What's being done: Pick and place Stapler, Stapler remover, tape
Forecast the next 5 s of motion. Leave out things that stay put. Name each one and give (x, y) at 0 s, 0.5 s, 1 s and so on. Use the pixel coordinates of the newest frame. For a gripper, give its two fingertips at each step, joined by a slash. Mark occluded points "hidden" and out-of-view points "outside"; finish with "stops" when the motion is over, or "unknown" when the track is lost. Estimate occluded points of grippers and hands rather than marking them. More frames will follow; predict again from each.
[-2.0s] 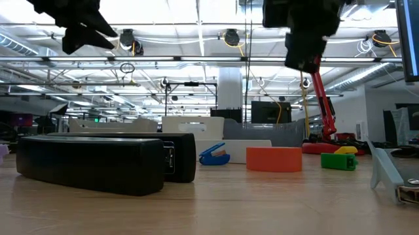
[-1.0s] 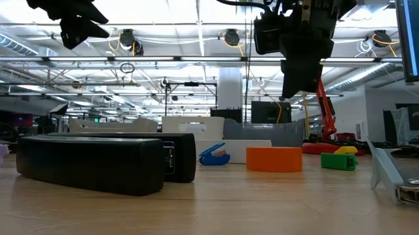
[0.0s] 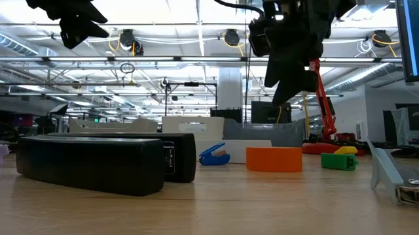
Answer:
orange tape roll: (274, 159) (274, 159) (274, 159) (284, 147) (269, 108) (217, 32) (195, 4) (195, 9) (194, 14) (194, 17) (166, 54)
robot's left gripper: (108, 36)/(107, 24) (108, 36)/(107, 24) (108, 36)/(106, 24) (108, 36)/(107, 23) (107, 36)/(108, 23) (129, 8)/outside outside (189, 8)/outside (195, 12)/outside (196, 6)/(196, 2) (177, 39)/(177, 36)
robot's right gripper: (268, 89)/(276, 107) (274, 131)/(283, 146) (277, 157)/(286, 167) (285, 161)/(289, 166) (279, 112)/(280, 115) (200, 3)/(200, 7) (192, 14)/(192, 18) (193, 21)/(194, 24) (194, 26)/(194, 29) (193, 27)/(194, 31) (206, 46)/(209, 60)

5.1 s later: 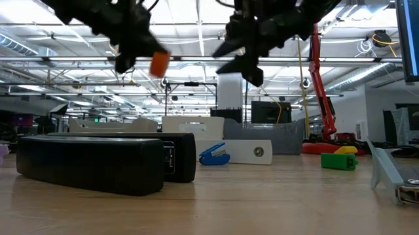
orange tape roll: (159, 64) (119, 102) (104, 122) (101, 126) hidden (109, 129) hidden hidden hidden hidden hidden
robot's left gripper: (165, 58)/(165, 55) (122, 103)/(124, 102) (109, 130)/(111, 131) (105, 134)/(108, 135) (105, 135)/(109, 136) (112, 129)/(116, 130) (105, 131)/(109, 132) (101, 129)/(112, 133) (113, 117)/(125, 114) (68, 106)/(72, 99) (36, 99)/(29, 89)
robot's right gripper: (214, 57)/(217, 72) (220, 63)/(223, 77) (219, 61)/(222, 76) (218, 61)/(222, 76) (219, 61)/(222, 76) (219, 61)/(222, 76) (219, 61)/(222, 76) (218, 61)/(221, 76) (219, 61)/(221, 76) (220, 62)/(221, 76) (235, 54)/(234, 67)

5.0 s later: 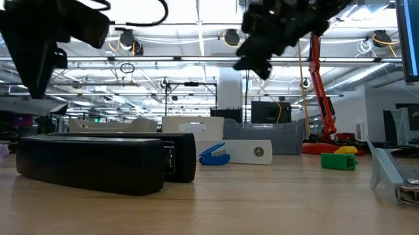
blue tape roll: hidden hidden hidden hidden hidden hidden hidden (76, 67) (97, 78) (125, 98) (128, 121)
robot's left gripper: (36, 99)/(29, 89) (28, 97)/(19, 86) (43, 104)/(34, 93) outside outside outside outside (27, 95)/(23, 92) (118, 77)/(119, 76) (126, 100)/(128, 100) (125, 120)/(127, 120)
robot's right gripper: (235, 54)/(234, 67) (284, 49)/(282, 60) (310, 57)/(307, 70) (313, 66)/(311, 79) stops

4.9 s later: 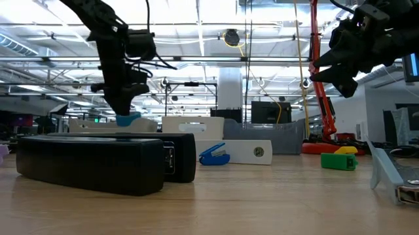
robot's left gripper: (125, 120)/(127, 120) (127, 124)/(128, 124) (128, 125)/(130, 126) (130, 125)/(131, 125) (129, 124)/(132, 126) (129, 124)/(132, 126) (127, 118)/(135, 121) (123, 84)/(129, 79) (78, 72)/(79, 65) (39, 78)/(40, 74) outside

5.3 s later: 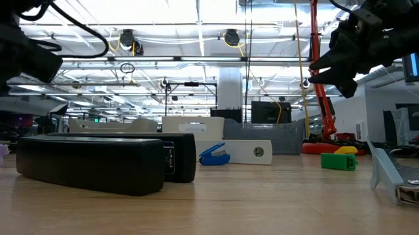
light purple staple remover: (1, 154) (2, 154) (2, 154) (3, 153) (5, 152) (8, 131) (125, 59) (188, 38) (229, 32) (250, 37) (254, 37)
robot's left gripper: outside outside outside outside (4, 148)/(4, 148) (10, 127)/(10, 127) (121, 65)/(121, 65) (182, 48)/(182, 48) (223, 32)/(223, 32) (243, 41)/(243, 41) (244, 41)/(244, 41)
robot's right gripper: (310, 69)/(309, 81) (310, 69)/(309, 81) (310, 69)/(309, 81) (310, 69)/(309, 81) (310, 69)/(309, 81) (310, 69)/(309, 81) (297, 52)/(299, 64) (282, 21)/(279, 36) (268, 22)/(264, 41) (271, 12)/(264, 37) (269, 18)/(263, 42)

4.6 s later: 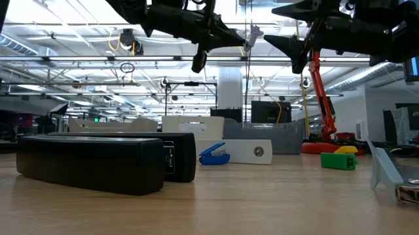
light purple staple remover: (253, 38) (254, 36) (257, 37) (261, 40) (260, 40) (260, 40) (260, 41) (261, 58) (257, 78) hidden hidden
robot's left gripper: (244, 42)/(244, 42) (245, 41)/(245, 41) (247, 42)/(247, 42) (251, 44)/(251, 44) (251, 44)/(251, 44) (251, 44)/(251, 44) (249, 49)/(250, 45) (227, 81)/(232, 69) (215, 86)/(222, 74) (183, 56)/(189, 45) (159, 59)/(164, 47)
robot's right gripper: (270, 14)/(263, 38) (268, 20)/(263, 43) (268, 21)/(263, 44) (266, 27)/(263, 45) (265, 33)/(264, 40) (265, 36)/(265, 37) (264, 38)/(264, 38) (264, 50)/(264, 50) (256, 74)/(256, 74) (258, 99)/(258, 99) (253, 115)/(253, 115)

